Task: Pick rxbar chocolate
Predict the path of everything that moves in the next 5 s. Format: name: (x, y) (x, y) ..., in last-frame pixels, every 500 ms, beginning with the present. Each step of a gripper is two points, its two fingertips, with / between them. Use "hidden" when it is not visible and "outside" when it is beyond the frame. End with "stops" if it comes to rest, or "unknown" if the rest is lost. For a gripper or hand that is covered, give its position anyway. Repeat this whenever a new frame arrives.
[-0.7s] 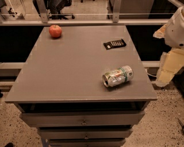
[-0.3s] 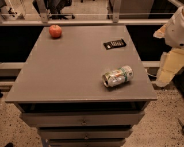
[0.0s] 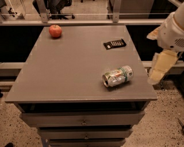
black rxbar chocolate bar: (115, 44) (115, 44) (115, 44) (115, 44) (115, 44) (115, 44) (115, 44) (114, 45) (114, 45) (114, 41) (115, 50)
robot gripper: (151, 83)/(147, 37) (127, 71)/(128, 36) (112, 60)/(117, 31) (105, 51)/(113, 28) (105, 50)/(115, 29) (107, 52)/(117, 33) (110, 53)/(118, 36) (114, 51)/(118, 41) (117, 46)/(117, 42) (117, 39)/(116, 37) (117, 29)/(116, 26)

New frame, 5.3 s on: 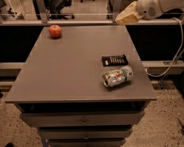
black rxbar chocolate bar: (115, 61) (115, 61) (115, 61) (115, 61) (115, 61) (115, 61) (115, 61) (115, 61) (115, 60) (112, 57) (103, 49)
robot gripper: (118, 23)/(116, 20) (116, 27)/(114, 24) (114, 42)/(112, 39) (112, 55)/(113, 39) (110, 67)/(115, 39) (109, 69)/(114, 44) (107, 70)/(113, 49) (106, 69)/(111, 52) (107, 62)/(108, 56) (104, 59)/(105, 53) (95, 50)/(96, 44)

